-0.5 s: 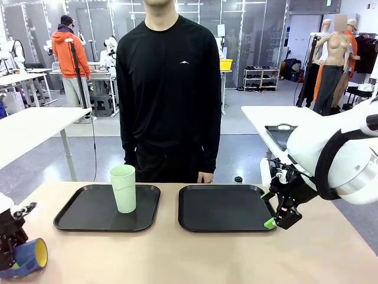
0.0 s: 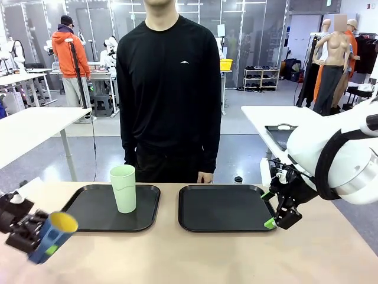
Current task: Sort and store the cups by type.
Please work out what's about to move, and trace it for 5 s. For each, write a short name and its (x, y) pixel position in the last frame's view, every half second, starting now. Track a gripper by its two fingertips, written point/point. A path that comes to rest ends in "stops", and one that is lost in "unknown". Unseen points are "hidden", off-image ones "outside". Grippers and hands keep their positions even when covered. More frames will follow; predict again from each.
blue mug with yellow interior: (53, 237) (76, 228) (99, 219) (128, 209) (150, 203) (166, 197) (193, 182) (208, 185) (221, 191) (218, 193) (216, 197)
robot's left gripper: (52, 254)/(62, 239) (98, 224)/(103, 210) (101, 226)/(105, 211) (139, 216)/(137, 201) (167, 210)/(162, 197) (176, 211)/(170, 198) (204, 179)/(194, 171) (223, 194)/(213, 185) (232, 194)/(222, 184) (229, 198)/(219, 188) (226, 199)/(213, 188)

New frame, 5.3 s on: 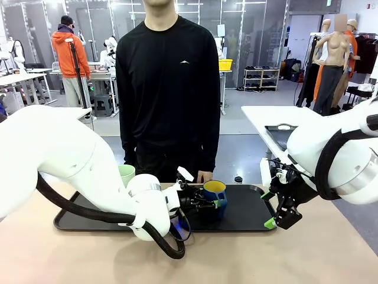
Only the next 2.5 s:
robot's left gripper: (223, 202)/(211, 190) (207, 208)/(195, 196) (184, 215)/(173, 202) (161, 245)/(154, 225) (111, 245)/(110, 225) (87, 239)/(92, 220)

